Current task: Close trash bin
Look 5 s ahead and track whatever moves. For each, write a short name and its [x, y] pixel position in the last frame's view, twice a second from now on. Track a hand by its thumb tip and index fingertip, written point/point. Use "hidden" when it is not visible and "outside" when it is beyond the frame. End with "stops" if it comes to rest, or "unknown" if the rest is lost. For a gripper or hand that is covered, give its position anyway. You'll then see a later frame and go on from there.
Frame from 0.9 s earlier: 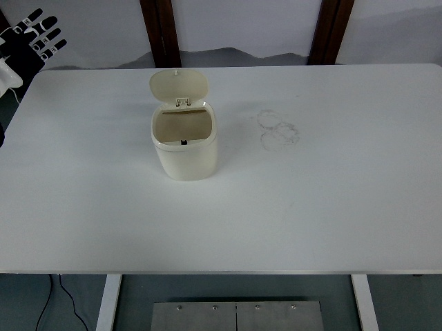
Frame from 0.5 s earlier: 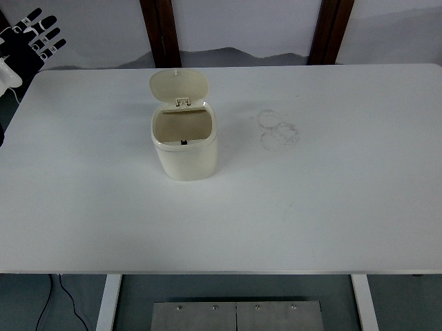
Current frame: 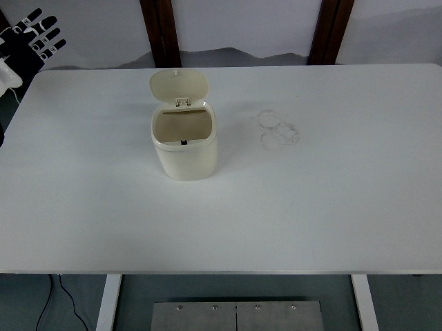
cream trash bin lid: [179, 86] [179, 86] [179, 86] [179, 86] [179, 86] [179, 86] [179, 86] [179, 86] [179, 86] [179, 89] [179, 98]
black and white robot hand: [55, 19]/[40, 10] [55, 19]/[40, 10] [55, 18]/[39, 9] [56, 8]/[40, 1] outside outside [195, 40]/[181, 12] [203, 51]/[189, 21] [215, 62]/[203, 29] [210, 73]/[199, 39] [206, 92]/[195, 60]

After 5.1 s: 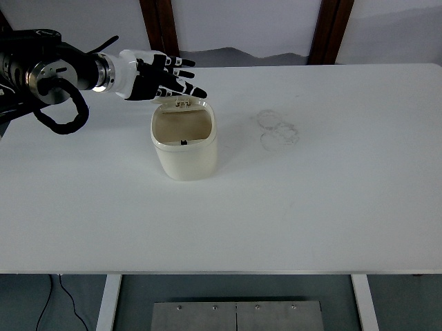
cream trash bin lid: [180, 100] [181, 110] [182, 116] [182, 121] stops
black and white robot hand: [206, 95]/[194, 64] [211, 106]/[201, 75] [210, 111]/[199, 80] [208, 116]/[197, 86] [206, 119]/[195, 88] [205, 120]/[194, 90] [204, 113]/[193, 82] [191, 78]/[179, 48] [178, 48]/[164, 19] outside outside

